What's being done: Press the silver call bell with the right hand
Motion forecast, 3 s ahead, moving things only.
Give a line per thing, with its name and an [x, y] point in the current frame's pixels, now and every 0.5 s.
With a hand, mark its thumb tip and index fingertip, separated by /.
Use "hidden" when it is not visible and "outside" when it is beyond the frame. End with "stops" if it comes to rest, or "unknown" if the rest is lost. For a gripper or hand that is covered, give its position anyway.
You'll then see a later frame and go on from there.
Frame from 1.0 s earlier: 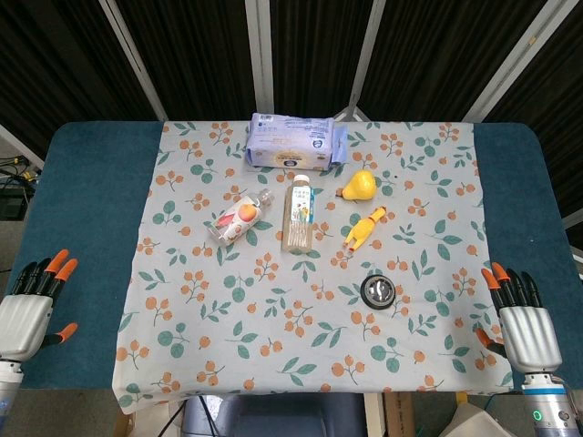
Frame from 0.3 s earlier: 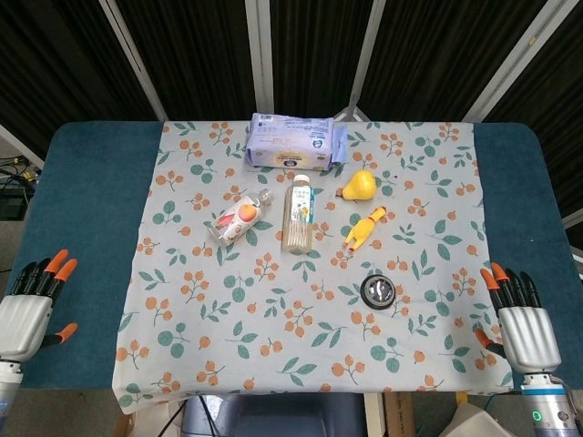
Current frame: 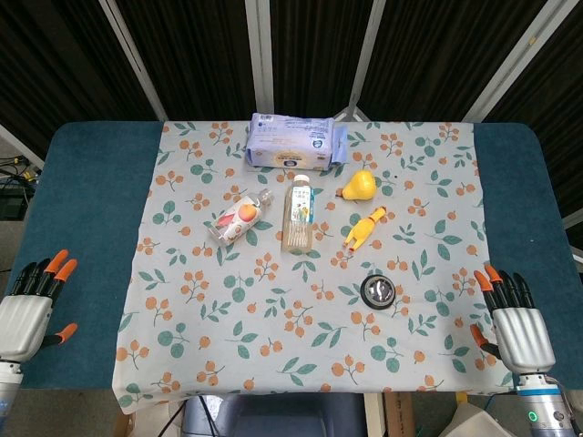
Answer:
right robot hand: [472, 326]/[475, 272] [440, 316]/[426, 277] [416, 315]/[401, 280] [405, 315]/[390, 282] [404, 321]/[385, 287] [404, 313]/[390, 280] [438, 310]/[437, 253]

